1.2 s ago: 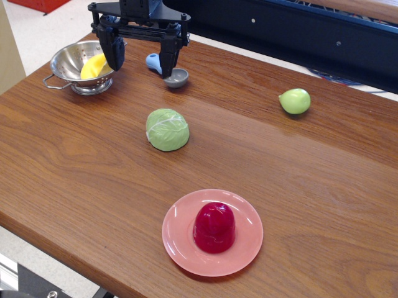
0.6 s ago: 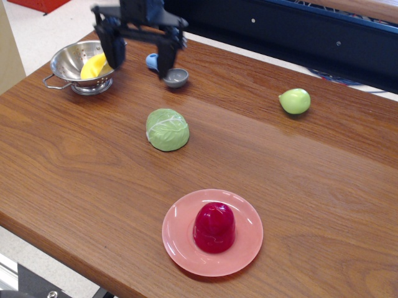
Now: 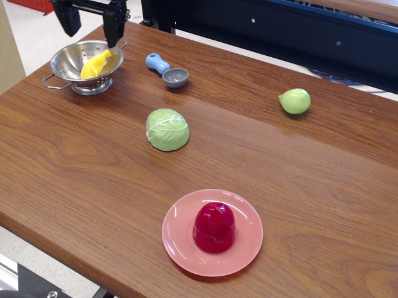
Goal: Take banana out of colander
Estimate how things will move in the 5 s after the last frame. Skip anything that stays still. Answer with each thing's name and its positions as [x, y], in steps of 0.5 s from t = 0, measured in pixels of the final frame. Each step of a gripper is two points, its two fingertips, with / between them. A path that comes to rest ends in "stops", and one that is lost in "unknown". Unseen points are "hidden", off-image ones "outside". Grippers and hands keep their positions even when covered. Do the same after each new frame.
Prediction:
yellow toy banana: [95, 66] [95, 66] [95, 66] [95, 66] [94, 66] [92, 65] [103, 55] [143, 38] [184, 54] [222, 111] [240, 131]
black robot gripper: [72, 36]/[112, 47] [69, 34]/[108, 44] [63, 42]/[102, 51] [67, 60]/[104, 68] [70, 71]/[105, 76] [73, 72]/[100, 75] [91, 58]/[114, 60] [130, 42]/[155, 43] [169, 57]/[195, 59] [207, 113]/[232, 117] [225, 133]/[251, 137]

